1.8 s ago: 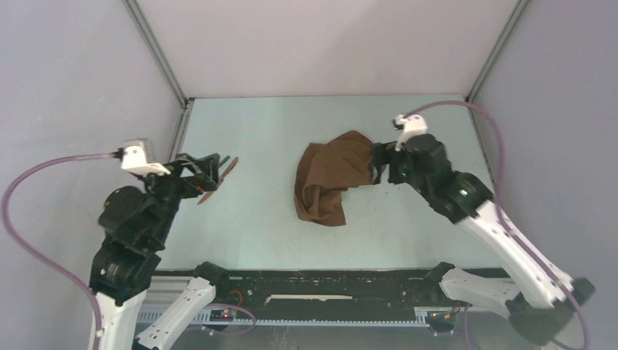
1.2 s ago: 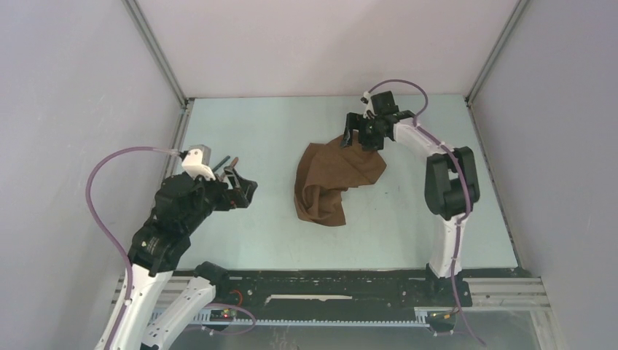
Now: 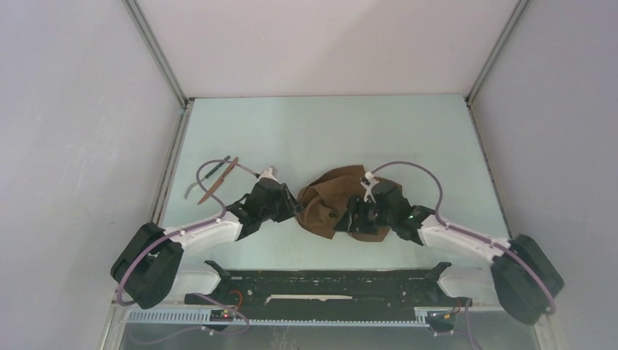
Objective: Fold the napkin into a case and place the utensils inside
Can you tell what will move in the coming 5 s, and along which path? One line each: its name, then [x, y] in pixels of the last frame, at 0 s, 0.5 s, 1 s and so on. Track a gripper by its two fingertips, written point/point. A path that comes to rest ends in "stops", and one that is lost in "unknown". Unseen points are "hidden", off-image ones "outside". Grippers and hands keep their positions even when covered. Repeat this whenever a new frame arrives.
brown cloth napkin: [350, 202] [350, 203] [350, 203] [350, 203] [360, 184] [359, 185] [358, 186] [358, 186] [357, 185] [334, 174] [292, 154]
robot's left gripper: [296, 210]/[302, 208] [285, 207]/[295, 203] [275, 214]/[291, 210] [279, 213]/[296, 209] [303, 229]/[313, 225] [293, 208]/[301, 203] [285, 190]/[294, 186] [282, 195]/[291, 190] [285, 190]/[287, 189] [262, 149]/[262, 149] [178, 108]/[178, 108]
robot's right gripper: [336, 227]/[351, 229] [362, 157]/[374, 165] [364, 156]/[371, 163] [360, 165]/[360, 165] [385, 135]/[385, 135] [386, 141]/[386, 141] [385, 143]/[385, 143] [385, 144]/[385, 144] [384, 144]/[384, 144] [386, 136]/[386, 136] [419, 131]/[419, 131]

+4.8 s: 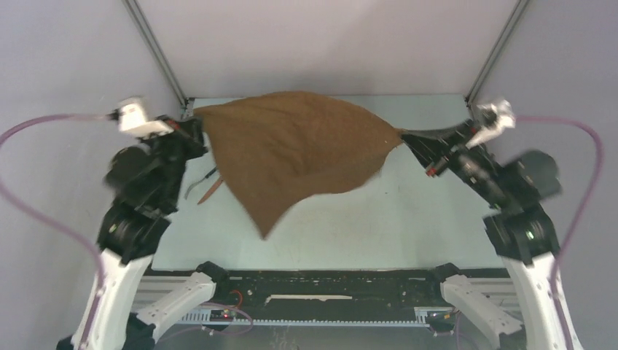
brown cloth napkin: [292, 152] [314, 161] [324, 171] [324, 177] [324, 177] [326, 177] [330, 178] stops
robot's left gripper: [203, 113]/[203, 113] [210, 88]/[210, 88] [268, 101]/[270, 101] [245, 124]/[269, 116] [253, 202]/[271, 194] [258, 207]/[272, 200] [272, 223]/[287, 217] [268, 216]/[286, 209] [259, 228]/[280, 223] [252, 229]/[271, 220] [253, 227]/[272, 219]
robot's right gripper: [401, 129]/[401, 129] [413, 89]/[413, 89] [390, 99]/[400, 103] [375, 132]/[392, 139] [362, 208]/[379, 214] [371, 212]/[385, 220] [391, 207]/[404, 219] [378, 210]/[392, 218] [387, 224]/[403, 234] [402, 231]/[410, 237] [406, 230]/[413, 236]

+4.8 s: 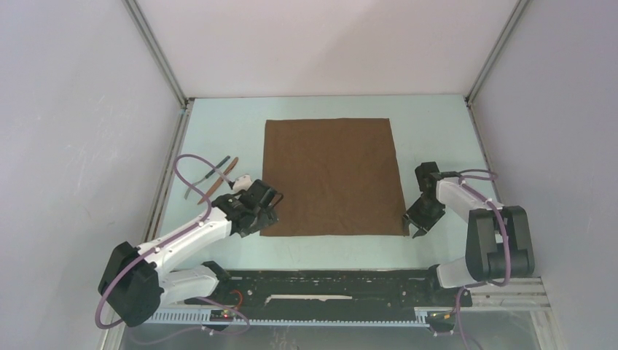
brown cloth napkin: [332, 178] [332, 178] [332, 178] [332, 178] [332, 178] [332, 178] [332, 178] [330, 175] [321, 165] [298, 186] [320, 191]
robot's left gripper: [252, 228]/[271, 220] [251, 228]/[270, 219] [247, 239]/[264, 228] [251, 243]/[266, 229] [257, 243]/[270, 228] [258, 242]/[267, 230] [257, 241]/[265, 232] [261, 225]/[261, 225] [251, 171]/[251, 171] [199, 130]/[199, 130] [238, 105]/[238, 105]
robot's right gripper: [406, 230]/[414, 236] [405, 230]/[414, 237] [405, 231]/[409, 236] [404, 234]/[404, 234] [405, 233]/[405, 233] [405, 233]/[405, 233] [406, 233]/[406, 233] [402, 225]/[402, 225] [398, 182]/[398, 182] [432, 158]/[432, 158] [421, 114]/[421, 114]

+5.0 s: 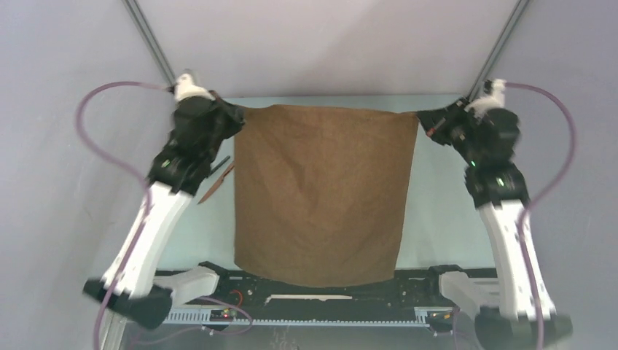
brown cloth napkin: [323, 191] [325, 191] [328, 191] [328, 197] [328, 201] [327, 201] [327, 203] stops
robot's left gripper: [241, 107]/[241, 107] [264, 124]/[264, 124] [264, 146]/[264, 146] [258, 211]/[258, 211] [255, 221]/[255, 221] [256, 223]/[256, 223] [257, 232]/[257, 232] [255, 230]/[255, 230] [255, 235]/[255, 235] stops
robot's right gripper: [420, 113]/[420, 113] [400, 123]/[400, 123] [393, 152]/[393, 152] [395, 210]/[395, 210] [399, 219]/[399, 219] [402, 223]/[402, 223] [403, 228]/[403, 228] stops

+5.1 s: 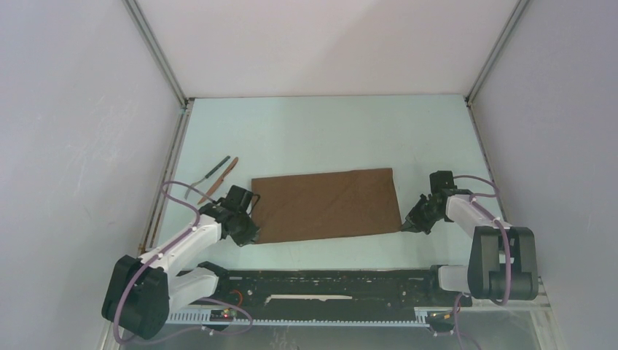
robot's left gripper: [255, 239]/[255, 239] [239, 236]/[254, 225] [260, 236]/[275, 224] [269, 187]/[284, 174] [258, 183]/[271, 168] [256, 179]/[270, 164] [261, 180]/[275, 164] [265, 175]/[280, 160] [268, 179]/[281, 162] [268, 173]/[286, 160] [267, 186]/[288, 178]
robot's right gripper: [403, 229]/[403, 229] [399, 210]/[414, 222] [378, 215]/[393, 227] [361, 166]/[376, 176] [368, 160]/[379, 173] [372, 156]/[385, 170] [368, 159]/[381, 173] [361, 160]/[377, 170] [378, 165]/[392, 179] [382, 181]/[403, 191] [390, 199]/[407, 202]

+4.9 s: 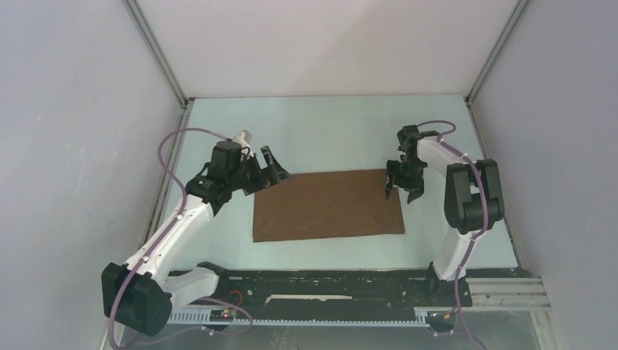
brown cloth napkin: [327, 205] [327, 205] [335, 204] [356, 201] [354, 201] [339, 202] [330, 203] [327, 203] stops
robot's left gripper: [268, 184]/[289, 175] [267, 189]/[287, 181] [264, 189]/[284, 182] [265, 188]/[285, 181] [264, 188]/[284, 181] [263, 189]/[283, 182] stops
robot's right gripper: [390, 199]/[408, 202] [388, 204]/[403, 205] [394, 205]/[394, 205] [422, 199]/[422, 199] [403, 196]/[403, 196] [326, 201]/[326, 201] [309, 205]/[309, 205] [304, 204]/[304, 204] stops

